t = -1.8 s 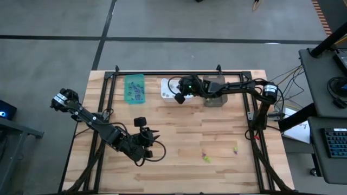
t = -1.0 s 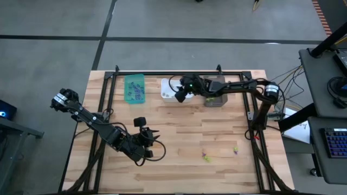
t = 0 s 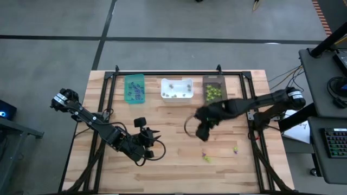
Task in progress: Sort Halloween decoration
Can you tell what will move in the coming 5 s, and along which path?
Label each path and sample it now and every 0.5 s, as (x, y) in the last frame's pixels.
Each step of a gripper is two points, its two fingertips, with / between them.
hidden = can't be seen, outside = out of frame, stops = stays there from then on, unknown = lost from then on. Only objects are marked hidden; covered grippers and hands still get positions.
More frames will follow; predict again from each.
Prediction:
robot's right gripper: (196, 131)/(197, 128) (213, 151)/(214, 148) (226, 151)/(229, 149) (232, 149)/(235, 147) (232, 149)/(235, 147) (233, 148)/(233, 148) (233, 148)/(233, 148) (237, 148)/(237, 148) (228, 144)/(229, 144) (228, 145)/(230, 143) (226, 144)/(230, 141)

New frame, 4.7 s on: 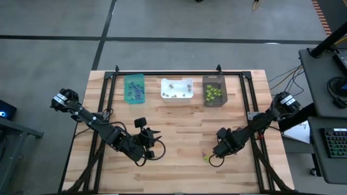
robot's right gripper: (227, 146)/(231, 143) (225, 144)/(229, 141) (226, 143)/(226, 143) (222, 141)/(222, 141) (223, 143)/(223, 143) (221, 143)/(224, 139) (221, 143)/(223, 139) (222, 141)/(222, 141) (208, 125)/(209, 125) (212, 93)/(212, 92) (212, 93)/(216, 90)

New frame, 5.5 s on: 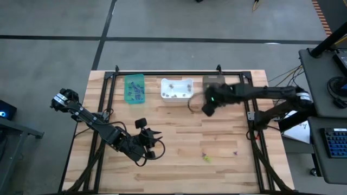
small purple decoration: (235, 153) hidden hidden hidden hidden hidden hidden hidden (159, 114) hidden hidden
robot's left gripper: (161, 133)/(162, 136) (163, 135)/(164, 138) (164, 135)/(165, 138) (164, 135)/(165, 138) (164, 135)/(164, 138) (164, 135)/(165, 138) (163, 136)/(164, 139) (156, 140)/(157, 144) (141, 141)/(142, 144) (131, 135)/(133, 138) (131, 134)/(133, 137)
robot's right gripper: (207, 102)/(210, 99) (206, 134)/(208, 130) (218, 158)/(220, 155) (234, 152)/(236, 149) (236, 155)/(238, 151) (235, 155)/(236, 154) (235, 151)/(235, 150) (197, 130)/(197, 130) (156, 109)/(156, 109) (140, 85)/(140, 85) (139, 85)/(139, 84)

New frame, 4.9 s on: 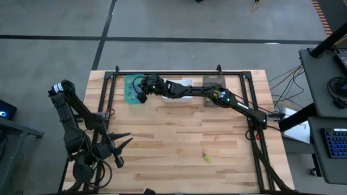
robot's left gripper: (131, 134)/(133, 137) (131, 134)/(133, 137) (132, 135)/(134, 139) (139, 143)/(141, 146) (148, 147)/(149, 151) (172, 154)/(172, 158) (185, 156)/(184, 159) (190, 154)/(189, 157) (196, 158)/(195, 160) (203, 152)/(202, 155) (204, 151)/(200, 157)
robot's right gripper: (139, 85)/(139, 84) (139, 85)/(140, 84) (142, 95)/(144, 91) (161, 121)/(162, 117) (183, 144)/(183, 140) (203, 157)/(203, 153) (212, 159)/(212, 156) (209, 155)/(209, 152) (203, 164)/(203, 162) stops

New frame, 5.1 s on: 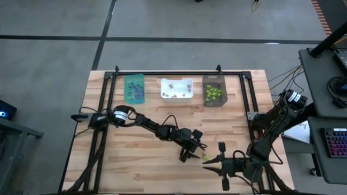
small purple decoration: (204, 154) (204, 154) (204, 154) (204, 154) (205, 153) (205, 153) (206, 153) (206, 152) (206, 151) (206, 148) (206, 146)
robot's left gripper: (204, 150)/(200, 157) (207, 148)/(203, 155) (206, 151)/(202, 158) (205, 152)/(203, 156) (205, 151)/(205, 152) (205, 150)/(205, 150) (208, 148)/(206, 151) (207, 148)/(205, 152) (207, 150)/(206, 152) (207, 150)/(207, 150) (209, 147)/(209, 147)

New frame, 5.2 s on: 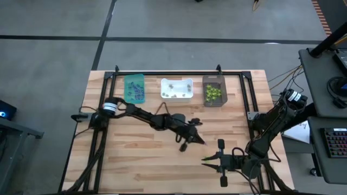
small purple decoration: (205, 145) hidden hidden hidden hidden (139, 92) stops
robot's left gripper: (204, 143)/(204, 143) (176, 114)/(176, 114) (136, 91)/(136, 91) (133, 89)/(134, 90) (138, 93)/(141, 95) (151, 107)/(152, 110) (157, 116)/(158, 119) (160, 118)/(161, 121) stops
robot's right gripper: (202, 163)/(202, 161) (202, 163)/(202, 161) (198, 160)/(198, 158) (194, 157)/(194, 155) (191, 150)/(191, 148) (188, 147)/(188, 146) (195, 152)/(196, 150) (208, 159)/(209, 157) (207, 157)/(208, 156) (205, 153)/(206, 151) (206, 153)/(206, 151)

